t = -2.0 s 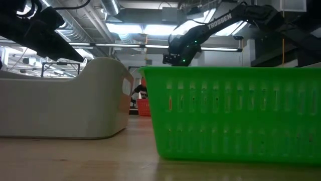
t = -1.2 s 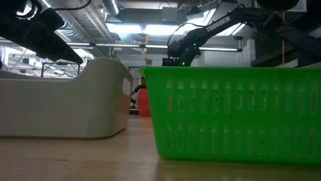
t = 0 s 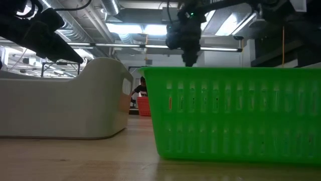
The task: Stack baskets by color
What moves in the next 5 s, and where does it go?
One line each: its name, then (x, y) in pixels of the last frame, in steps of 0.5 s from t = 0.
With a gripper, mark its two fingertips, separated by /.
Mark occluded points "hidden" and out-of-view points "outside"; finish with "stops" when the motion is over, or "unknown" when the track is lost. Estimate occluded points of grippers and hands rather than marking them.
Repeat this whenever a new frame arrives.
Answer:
white plastic basket: (59, 102) (59, 102) (59, 102) (59, 102) (95, 103) (132, 104) (168, 106) hidden hidden hidden hidden
green slotted basket: (246, 114) (246, 114) (246, 114) (246, 114) (246, 114) (246, 114) (246, 114) (246, 114) (246, 114) (246, 114) (237, 107)
robot's left gripper: (84, 60)/(84, 59) (95, 33)/(94, 32) (102, 45)/(101, 44) (91, 75)/(91, 75) (149, 105)/(149, 105) (166, 75)/(166, 75) (119, 93)/(119, 93) (170, 80)/(170, 80) (169, 69)/(169, 69) (202, 18)/(202, 18) (228, 97)/(228, 97)
robot's right gripper: (188, 67)/(188, 70) (222, 55)/(221, 59) (224, 34)/(223, 38) (236, 45)/(235, 48) (234, 45)/(233, 48) (235, 45)/(234, 48) (235, 45)/(233, 48) (237, 46)/(235, 49) stops

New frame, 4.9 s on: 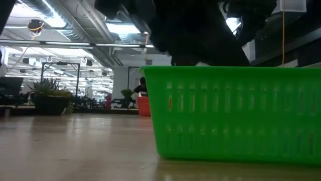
white plastic basket: hidden hidden (222, 107) (206, 107) (244, 108) (248, 108) (248, 108) (248, 108) (247, 108) (245, 93) (241, 60)
green slotted basket: (246, 114) (207, 95) (137, 103) (145, 108) (160, 109) stops
robot's left gripper: (244, 67)/(244, 67) (166, 128)/(166, 128) (124, 119)/(124, 119) (150, 113)/(150, 113) (199, 89)/(199, 89) (158, 66)/(158, 66) (129, 44)/(129, 44) (115, 51)/(115, 51) (113, 87)/(113, 87) (129, 87)/(129, 87) (129, 87)/(129, 87)
robot's right gripper: (237, 46)/(236, 49) (238, 46)/(236, 49) (245, 49)/(243, 52) (246, 49)/(244, 52) (245, 49)/(244, 52) (240, 48)/(239, 51) (228, 75)/(227, 76) (229, 94)/(227, 94) (231, 105)/(229, 105) (234, 98)/(234, 98) (225, 40)/(224, 40)

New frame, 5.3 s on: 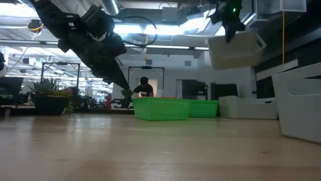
white plastic basket: (236, 51) (243, 69) (246, 79) (248, 87) (248, 92) (245, 89) (244, 85) (243, 81) (241, 77) (242, 82) (242, 86)
robot's right gripper: (227, 43)/(227, 43) (231, 67)/(231, 67) (238, 73)/(238, 73) (239, 81)/(239, 81) (238, 91)/(238, 91) (234, 86)/(234, 86) (238, 82)/(238, 82) (235, 73)/(235, 73) (229, 73)/(229, 73) (229, 79)/(229, 79) (233, 82)/(233, 82)

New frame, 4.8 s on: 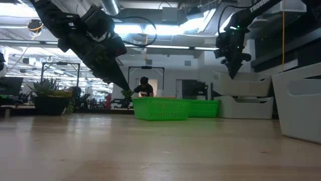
white plastic basket: (242, 84) (243, 88) (244, 91) (245, 93) (244, 93) (244, 96) (244, 102) stops
robot's right gripper: (230, 79)/(230, 79) (234, 84)/(234, 84) (233, 86)/(232, 86) (235, 87)/(233, 87) (233, 87)/(233, 87) (234, 91)/(233, 91) (237, 91)/(235, 91) (218, 78)/(217, 78) (215, 56)/(215, 60) (262, 58)/(260, 63) (311, 61)/(306, 67)

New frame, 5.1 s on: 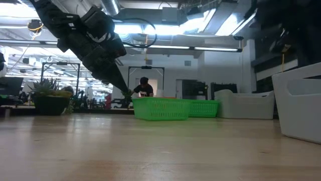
white plastic basket: (317, 104) (317, 104) (316, 104) (313, 103) (311, 103) (260, 52) (238, 45) (239, 60) (239, 70) (240, 75) (241, 78)
robot's right gripper: outside/(315, 61) outside/(320, 69) outside/(316, 85) outside/(316, 102) (311, 111)/(310, 111) (233, 26)/(233, 26) (222, 38)/(222, 38) (221, 49)/(221, 49) (226, 70)/(226, 70) (225, 64)/(225, 64) (231, 75)/(231, 75)

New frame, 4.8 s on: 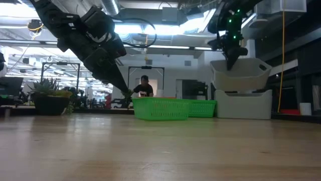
white plastic basket: (241, 75) (241, 83) (240, 89) (240, 96) (240, 98) (240, 98) (239, 98) (242, 99) (243, 99) stops
robot's right gripper: (229, 70)/(229, 70) (231, 80)/(231, 80) (231, 87)/(231, 87) (232, 88)/(231, 88) (229, 82)/(230, 83) (256, 105)/(257, 103) (254, 100)/(255, 98) (261, 95)/(262, 92) (260, 91)/(260, 88) (257, 79)/(258, 76) (238, 49)/(239, 52)

